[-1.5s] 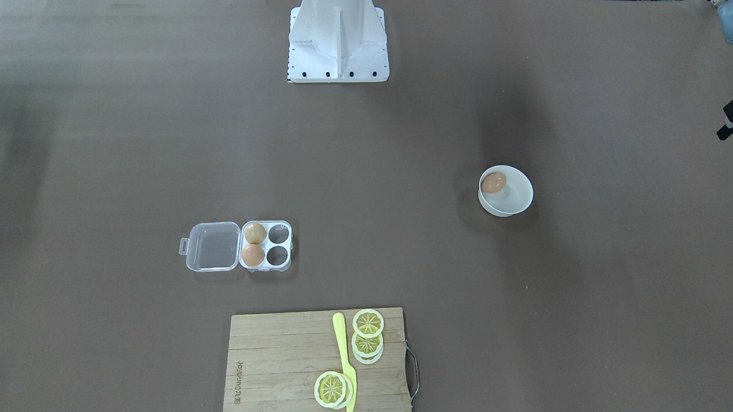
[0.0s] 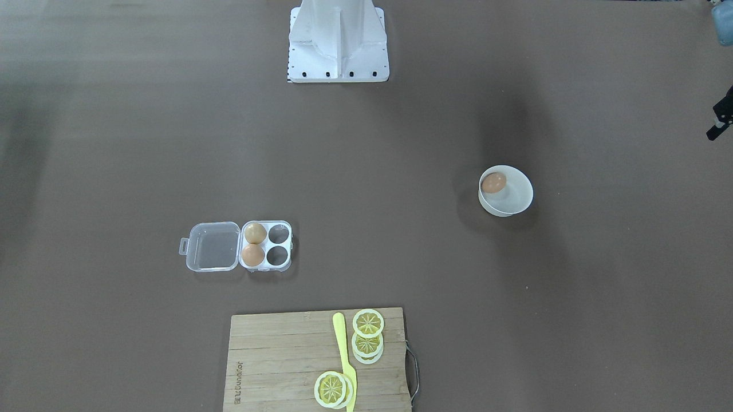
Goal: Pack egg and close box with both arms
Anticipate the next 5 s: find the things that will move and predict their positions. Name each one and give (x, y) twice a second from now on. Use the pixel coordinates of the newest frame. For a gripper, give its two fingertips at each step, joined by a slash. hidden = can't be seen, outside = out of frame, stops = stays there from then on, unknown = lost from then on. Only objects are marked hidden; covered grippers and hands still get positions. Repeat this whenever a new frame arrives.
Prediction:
robot's left gripper: outside/(703, 139) (652, 178)/(612, 158) (566, 190)/(533, 170) (530, 190)/(507, 173) (519, 190)/(498, 175) (513, 194)/(494, 179) stops

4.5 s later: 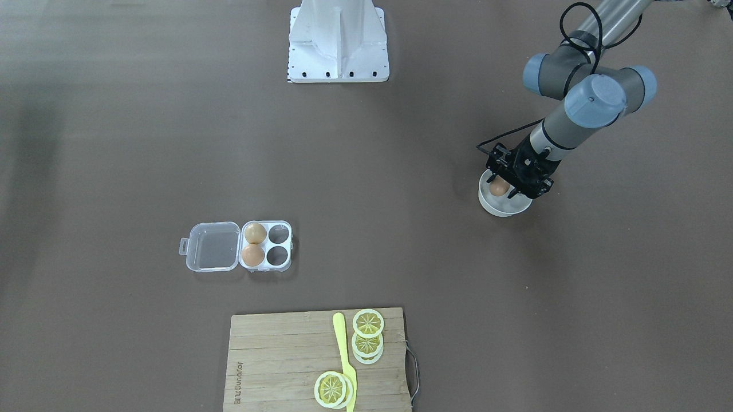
brown egg: (498, 185) (487, 182) (476, 180) (450, 178) (387, 182) (344, 180) (312, 176) (292, 178) (267, 188) (269, 202) (276, 217)
robot's left gripper: (510, 196)/(490, 181) (508, 193)/(492, 183) (496, 187)/(479, 176) (445, 185)/(428, 171) (372, 193)/(355, 177) (335, 190)/(317, 174) (315, 184)/(298, 168) (305, 188)/(289, 175) (276, 195)/(260, 184) (274, 210)/(258, 199) (283, 226)/(266, 216)

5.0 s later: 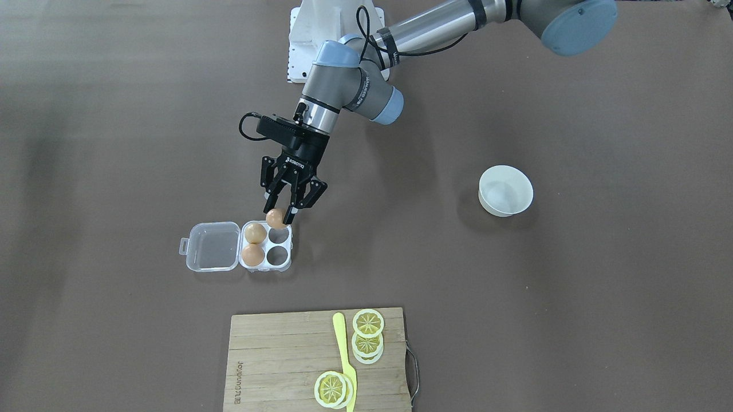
brown egg: (276, 217) (276, 225) (275, 233) stops
robot's left gripper: (283, 226)/(266, 217) (283, 234)/(266, 224) (283, 241)/(266, 231) (281, 240)/(265, 229) (279, 240)/(262, 228) (284, 244)/(251, 220) (293, 257)/(256, 228) (334, 262)/(294, 235) (342, 257)/(313, 239) (327, 246)/(327, 246) (320, 252)/(320, 252)
robot's right gripper: outside outside outside outside outside outside (3, 207)/outside (99, 223)/(55, 224) (147, 222)/(105, 226) (153, 224)/(111, 226) (153, 227)/(113, 226)

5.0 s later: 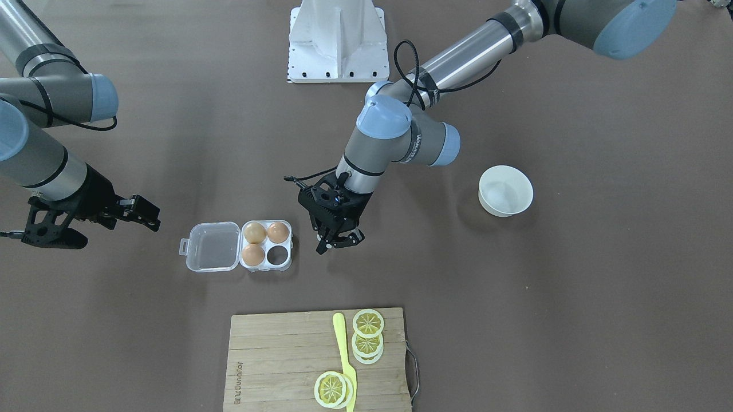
robot's left gripper: (320, 252)/(320, 252) (319, 253)/(319, 253) (302, 240)/(302, 240) (291, 242)/(291, 242) (298, 257)/(298, 257) stops
robot's right gripper: (153, 227)/(113, 226) (161, 225)/(121, 224) (172, 230)/(131, 229) (174, 232)/(134, 230) (180, 233)/(139, 231) (184, 237)/(146, 235) (184, 243)/(160, 242) (182, 244)/(164, 244) (183, 242)/(167, 242) (173, 245)/(160, 245) (166, 242)/(160, 244)

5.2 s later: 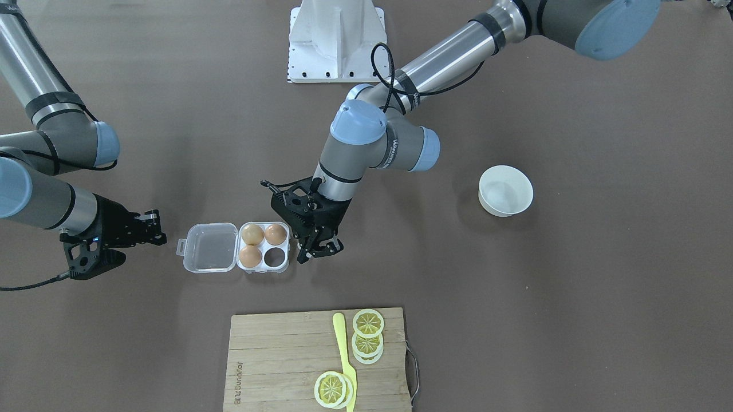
brown egg: (275, 235) (275, 235) (275, 235) (275, 235) (281, 234) (287, 233) stops
clear plastic egg box: (236, 247) (236, 247) (236, 247) (236, 247) (241, 247) (247, 247) (250, 248) (254, 249) (257, 249) stops
robot's left gripper: (301, 261)/(301, 261) (303, 262)/(303, 262) (303, 263)/(303, 263) (303, 262)/(303, 262) (303, 263)/(303, 263) (305, 263)/(305, 263) (320, 267)/(320, 267) (322, 262)/(322, 262) (317, 255)/(317, 255) stops
robot's right gripper: (164, 240)/(159, 243) (162, 244)/(162, 244) (168, 248)/(168, 248) (176, 253)/(176, 253) (181, 252)/(181, 252) (187, 252)/(187, 252) (190, 253)/(190, 253) (195, 255)/(195, 255) (203, 254)/(203, 254) (210, 254)/(210, 254) (224, 252)/(224, 252)

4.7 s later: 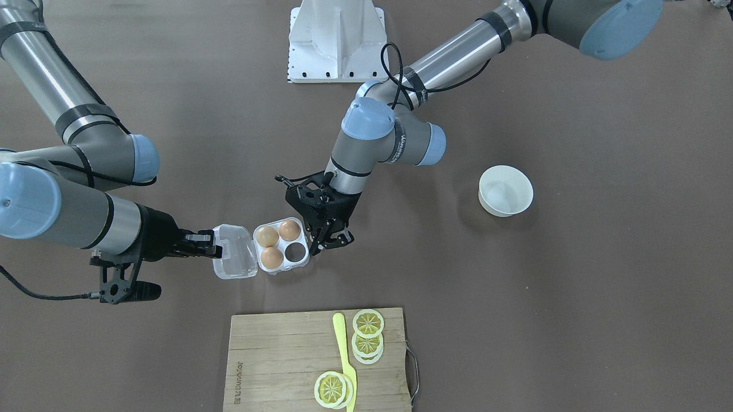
clear plastic egg box: (260, 248) (264, 247) (268, 246) (273, 245) stops
robot's left gripper: (314, 254)/(314, 254) (314, 254)/(314, 254) (313, 254)/(313, 254) (313, 253)/(313, 253) (312, 253)/(312, 253) (311, 252)/(311, 252) (307, 250)/(307, 250) (346, 248)/(346, 248) (462, 263)/(462, 263) (607, 259)/(607, 259) (688, 229)/(688, 229)
robot's right gripper: (216, 254)/(216, 254) (230, 251)/(230, 251) (244, 246)/(244, 246) (260, 240)/(260, 240) (276, 237)/(276, 237) (295, 240)/(295, 240) (245, 251)/(245, 251) (142, 255)/(142, 255) (41, 253)/(41, 253) outside outside

